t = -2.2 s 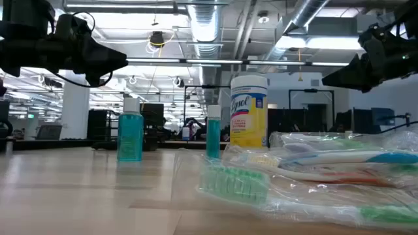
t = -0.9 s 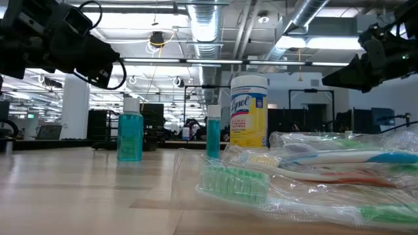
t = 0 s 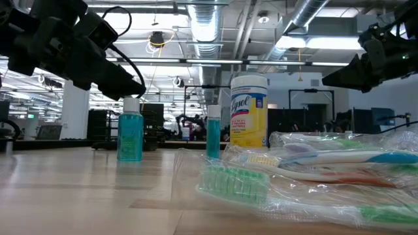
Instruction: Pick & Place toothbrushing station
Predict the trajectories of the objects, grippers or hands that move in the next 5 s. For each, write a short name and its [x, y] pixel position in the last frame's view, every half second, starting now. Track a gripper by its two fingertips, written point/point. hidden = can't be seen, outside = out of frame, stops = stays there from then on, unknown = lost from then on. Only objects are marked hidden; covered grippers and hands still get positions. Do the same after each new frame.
teal mouthwash bottle with white cap: [131, 131] [131, 131] [131, 131] [131, 131] [131, 131] [133, 127] [140, 109] [137, 95] [140, 79] [135, 83] [130, 91]
robot's left gripper: [145, 91]/[131, 80] [143, 94]/[129, 84] [145, 106]/[132, 98] [144, 109]/[133, 102] [141, 108]/[135, 105] [141, 108]/[137, 105] [147, 87]/[144, 83] [142, 76]/[142, 73] [142, 60]/[144, 58] [138, 67]/[141, 67] [131, 74]/[135, 74]

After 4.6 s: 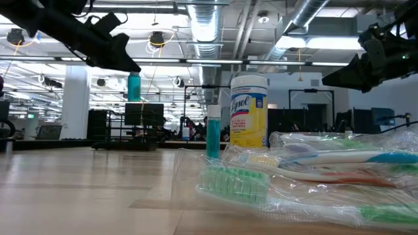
teal mouthwash bottle with white cap: [134, 85] [129, 92] [124, 99] [123, 104] [123, 112] [123, 119] [123, 123] stops
robot's left gripper: [135, 71]/[138, 71] [130, 75]/[134, 75] [126, 85]/[129, 85] [123, 90]/[127, 90] [125, 100]/[129, 101] [126, 104]/[130, 104] [125, 111]/[129, 111] stops

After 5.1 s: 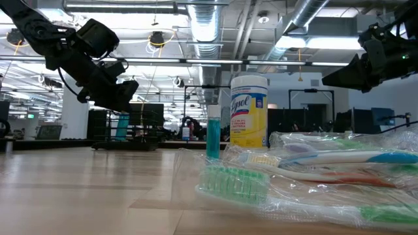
robot's left gripper: [124, 111]/[130, 111] [124, 111]/[130, 111] [124, 111]/[130, 111] [124, 111]/[131, 111] [128, 100]/[134, 99] [143, 97]/[147, 95] [151, 85]/[153, 81] [152, 81]/[154, 77] stops
robot's right gripper: [322, 81]/[323, 83] [322, 82]/[323, 83] [322, 82]/[323, 83] [322, 82]/[323, 83] [322, 82]/[323, 83] [322, 79]/[322, 81] [321, 61]/[320, 65] [301, 61]/[299, 64] [261, 78]/[260, 81] [227, 94]/[227, 97] [220, 93]/[221, 97]

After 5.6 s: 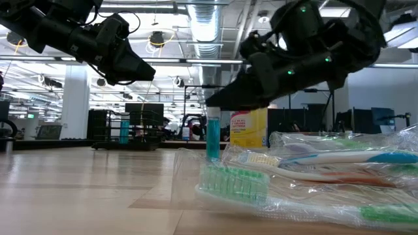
teal mouthwash bottle with white cap: [214, 133] [214, 133] [213, 133] [215, 133] [217, 132] [209, 113] [194, 75] [182, 52] [181, 48] [179, 45] [179, 43]
robot's left gripper: [153, 78]/[154, 74] [153, 78]/[154, 74] [153, 79]/[154, 74] [153, 79]/[154, 74] [153, 79]/[154, 74] [154, 77]/[154, 72] [161, 72]/[161, 66] [170, 61]/[167, 52] [179, 53]/[172, 37] [191, 49]/[183, 33] [189, 45]/[185, 36]
robot's right gripper: [205, 107]/[208, 110] [197, 116]/[200, 117] [198, 116]/[200, 118] [198, 107]/[200, 108] [201, 108]/[202, 109] [198, 90]/[199, 92] [180, 41]/[181, 45] [173, 24]/[175, 29] [173, 19]/[173, 23] stops

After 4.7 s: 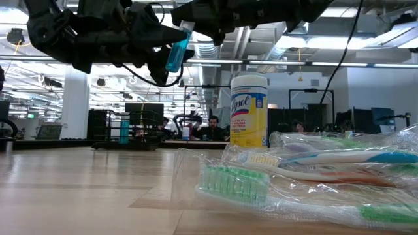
teal mouthwash bottle with white cap: [179, 44] [180, 42] [172, 52] [148, 60] [146, 53] [150, 42] [158, 32] [169, 24] [180, 15] stops
robot's left gripper: [193, 53]/[186, 37] [190, 45]/[187, 38] [185, 59]/[183, 54] [155, 64]/[154, 60] [151, 67]/[152, 64] [156, 48]/[157, 44] [169, 25]/[169, 20] [180, 20]/[181, 15] [188, 17]/[189, 12] [188, 18]/[189, 13] [182, 7]/outside
robot's right gripper: [172, 16]/[173, 20] [173, 17]/[173, 24] [178, 38]/[180, 47] [179, 44]/[182, 51] [177, 32]/[180, 40] [175, 20]/[179, 29] [174, 23]/[177, 32] [174, 23]/[177, 31] [175, 23]/[177, 30] [175, 26]/[176, 28] [176, 30]/[177, 33]

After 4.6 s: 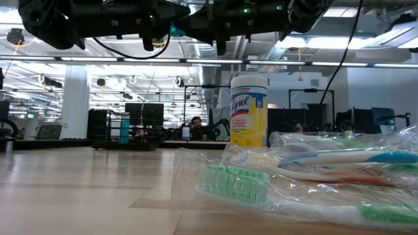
teal mouthwash bottle with white cap: [180, 14] [179, 18] [179, 22] stops
robot's left gripper: [188, 19]/[190, 13] [180, 7]/[181, 0] [179, 16]/[178, 8] [179, 14]/[178, 6] [179, 15]/[177, 7] [179, 17]/[177, 8] [179, 18]/[175, 4] [181, 21]/[177, 7] [181, 18]/[178, 4] stops
robot's right gripper: [175, 26]/[176, 29] [176, 31]/[177, 33] [176, 32]/[177, 34] [176, 34]/[177, 36] stops

